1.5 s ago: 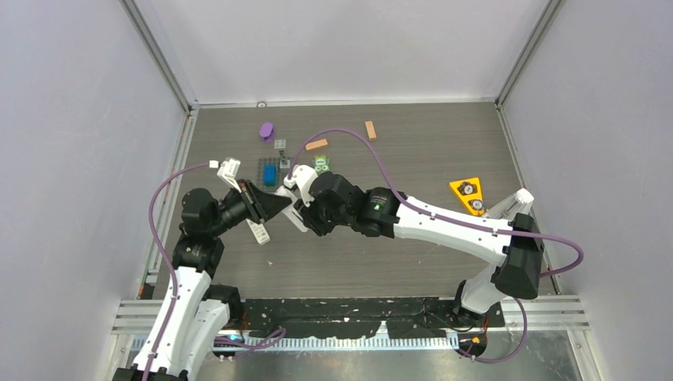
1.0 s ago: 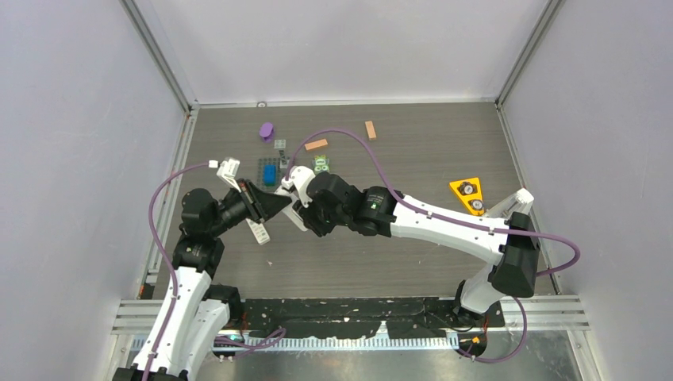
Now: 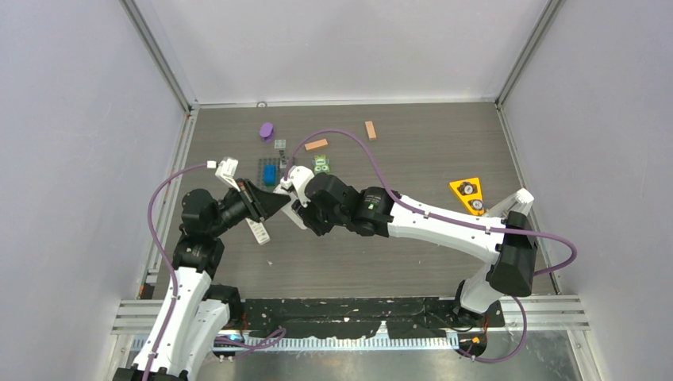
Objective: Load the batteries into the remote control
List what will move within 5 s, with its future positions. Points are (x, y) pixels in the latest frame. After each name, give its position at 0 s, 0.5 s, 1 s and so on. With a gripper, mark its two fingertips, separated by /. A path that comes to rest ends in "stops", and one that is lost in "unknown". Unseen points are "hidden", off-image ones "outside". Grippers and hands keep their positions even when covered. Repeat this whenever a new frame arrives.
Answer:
white remote control: (293, 208) (293, 209) (293, 209) (293, 211) (293, 212) (293, 212) (294, 212) (296, 213) (301, 215) (305, 213) (306, 212)
robot's right gripper: (307, 222)/(312, 215) (307, 222)/(312, 215) (306, 223)/(311, 216) (306, 226)/(311, 219) (306, 225)/(310, 218) (306, 224)/(311, 218) (306, 225)/(311, 218) (306, 224)/(311, 218) (311, 228)/(317, 220) (302, 223)/(320, 202) (316, 201)/(341, 185)

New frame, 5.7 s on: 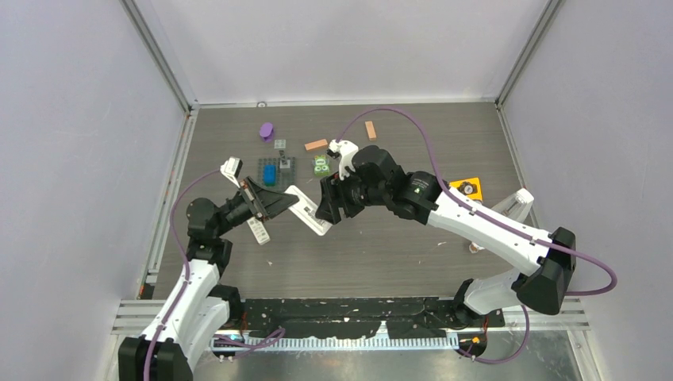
white remote control: (308, 211) (308, 212) (308, 218) (303, 221) (306, 219) (310, 217) (302, 208) (294, 206) (289, 211) (284, 217) (280, 219)
robot's left gripper: (297, 197)/(297, 196) (298, 197)/(298, 196) (299, 204)/(298, 205) (298, 207)/(298, 209) (285, 205)/(296, 203) (235, 226)/(260, 212) (212, 236)/(240, 220) (212, 236)/(240, 220) (214, 237)/(242, 221) (216, 239)/(244, 224) (224, 239)/(252, 224)
robot's right gripper: (318, 214)/(334, 203) (315, 217)/(330, 205) (308, 227)/(318, 212) (306, 230)/(309, 225) (307, 224)/(313, 220) (313, 225)/(320, 221) (303, 208)/(309, 204) (295, 210)/(302, 205) (286, 217)/(295, 213) (277, 230)/(295, 221) (289, 222)/(311, 214)

